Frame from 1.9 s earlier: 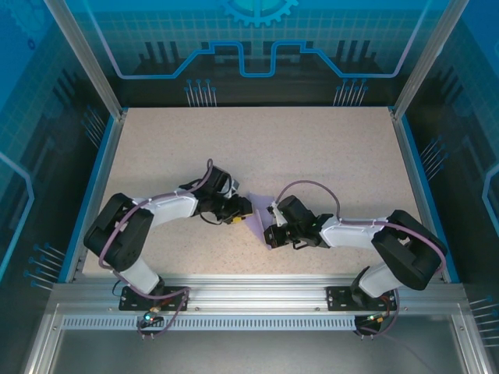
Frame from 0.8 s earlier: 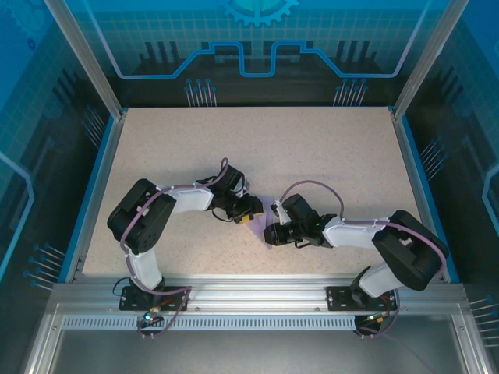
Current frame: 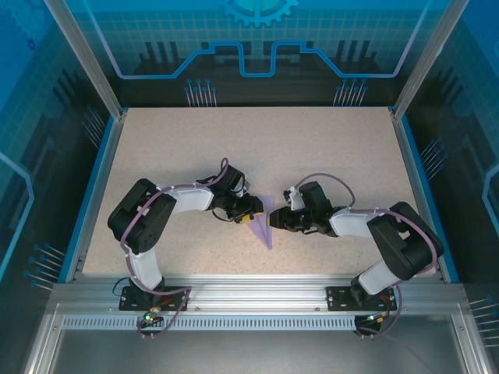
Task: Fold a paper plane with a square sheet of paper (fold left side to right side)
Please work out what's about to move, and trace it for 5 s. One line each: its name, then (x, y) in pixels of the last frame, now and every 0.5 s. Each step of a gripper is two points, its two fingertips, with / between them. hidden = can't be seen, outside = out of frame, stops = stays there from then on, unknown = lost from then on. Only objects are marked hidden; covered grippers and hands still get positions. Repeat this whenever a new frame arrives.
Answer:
robot's left gripper: (253, 218)/(262, 214) (253, 218)/(262, 214) (253, 218)/(262, 213) (253, 218)/(262, 213) (252, 218)/(263, 213) (253, 210)/(260, 208) (262, 211)/(266, 209) (260, 214)/(263, 213) stops
robot's right gripper: (268, 222)/(274, 223) (265, 219)/(267, 219) (270, 221)/(270, 221) (272, 222)/(272, 222) (271, 222)/(271, 222) (271, 222)/(272, 222) (271, 222)/(271, 222) (271, 222)/(271, 222) (272, 217)/(277, 217) (260, 237)/(263, 237) (261, 239)/(264, 239)

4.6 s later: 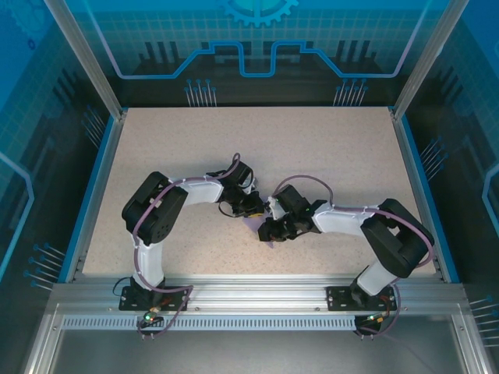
robot's left gripper: (260, 215)/(263, 214) (260, 215)/(263, 214) (260, 215)/(263, 214) (260, 215)/(262, 214) (260, 215)/(262, 214) (260, 215)/(262, 214) (257, 214)/(261, 213) (261, 225)/(263, 224) (264, 230)/(266, 229) (264, 230)/(265, 229) (261, 225)/(262, 225)
robot's right gripper: (259, 238)/(262, 238) (261, 238)/(264, 238) (263, 241)/(265, 241) (264, 241)/(266, 241) (269, 241)/(271, 241) stops

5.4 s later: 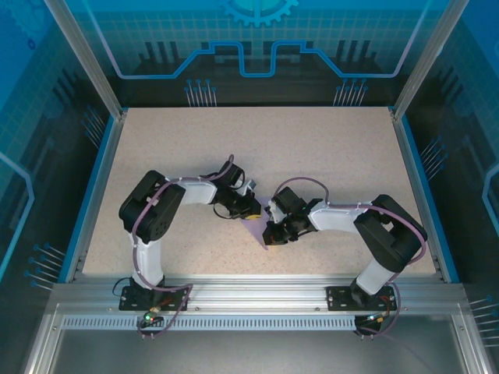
purple folded paper: (257, 217) (257, 217) (257, 217) (257, 217) (257, 217) (257, 217) (257, 216) (260, 205) (261, 175) stops
robot's left gripper: (259, 215)/(260, 215) (253, 201)/(255, 200) (248, 191)/(251, 190) (234, 182)/(243, 178) (242, 211)/(251, 207) (252, 214)/(261, 210) (258, 212)/(266, 209) (265, 195)/(266, 195) (264, 167)/(265, 166) (264, 169)/(265, 168) (264, 173)/(265, 172)
robot's right gripper: (266, 244)/(266, 244) (266, 243)/(266, 243) (265, 243)/(266, 243) (265, 232)/(271, 231) (276, 219)/(286, 217) (276, 222)/(286, 221) (269, 226)/(278, 226) (278, 213)/(294, 216) (273, 207)/(281, 211) (269, 201)/(272, 202) (273, 201)/(274, 201)

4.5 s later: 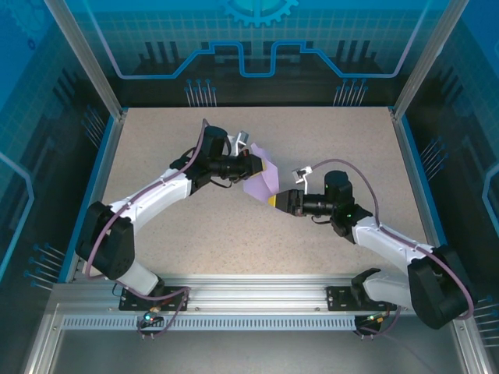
purple folded paper: (262, 175) (264, 176) (265, 177) (267, 182) (267, 198) (267, 215) (268, 219) (268, 219) (268, 219) (269, 223) (269, 227)
robot's left gripper: (264, 168)/(265, 168) (264, 173)/(265, 172) (251, 178)/(260, 174) (199, 179)/(217, 176) (172, 181)/(193, 175) (181, 184)/(202, 177) (198, 197)/(212, 188) (233, 214)/(246, 206) (254, 213)/(261, 209) (260, 209)/(260, 209) (261, 213)/(261, 213)
robot's right gripper: (269, 201)/(272, 203) (273, 201)/(274, 201) (276, 204)/(277, 205) (281, 206)/(282, 205) (286, 215)/(287, 214) (276, 242)/(278, 231) (274, 247)/(284, 229) (283, 220)/(307, 212) (282, 217)/(305, 212) (285, 211)/(302, 211) (277, 212)/(286, 212)

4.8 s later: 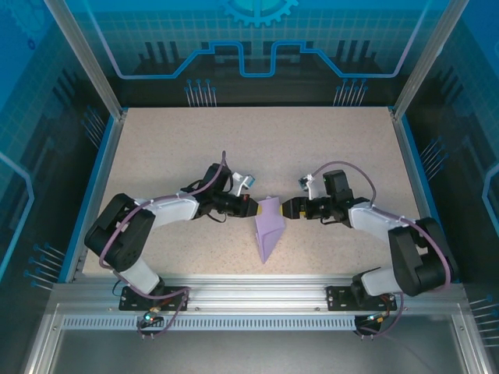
purple folded paper: (269, 226) (270, 228) (271, 230) (268, 225) (262, 219) (261, 219) (260, 219) (261, 220) (262, 221) (265, 221) (267, 221)
robot's left gripper: (260, 212)/(261, 212) (261, 212)/(262, 212) (259, 214)/(263, 215) (245, 204)/(258, 210) (250, 233)/(265, 247) (257, 234)/(272, 248) (255, 234)/(266, 245) (254, 236)/(258, 240) (256, 238)/(258, 240) (261, 239)/(264, 241) (263, 241)/(267, 244)
robot's right gripper: (280, 210)/(292, 210) (275, 214)/(280, 214) (279, 212)/(280, 212) (283, 211)/(283, 211) (274, 208)/(274, 208) (273, 207)/(273, 207) (272, 207)/(272, 207) (272, 208)/(272, 208) (273, 204)/(279, 207) (293, 205)/(305, 208) (293, 209)/(305, 213)

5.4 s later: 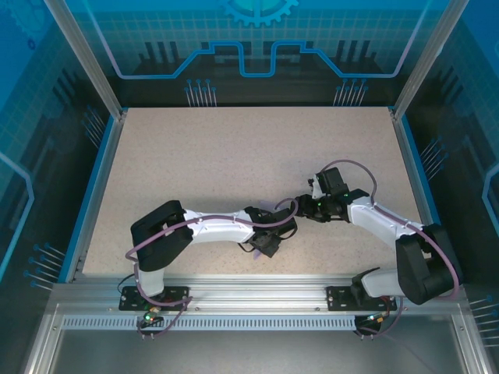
purple folded paper: (267, 222) (267, 222) (266, 222) (264, 220) (263, 219) (260, 218) stops
robot's left gripper: (264, 243)/(268, 246) (264, 241)/(270, 245) (265, 242)/(267, 243) (262, 238)/(265, 239) (263, 236)/(263, 236) (260, 234)/(260, 234) (258, 232)/(259, 232) (259, 232)/(259, 232) (257, 234)/(260, 233) (246, 224)/(252, 220) (251, 223)/(257, 219)
robot's right gripper: (292, 210)/(305, 214) (292, 212)/(304, 216) (291, 213)/(303, 216) (287, 214)/(298, 217) (280, 219)/(290, 221) (268, 220)/(277, 223) (262, 217)/(270, 220) stops

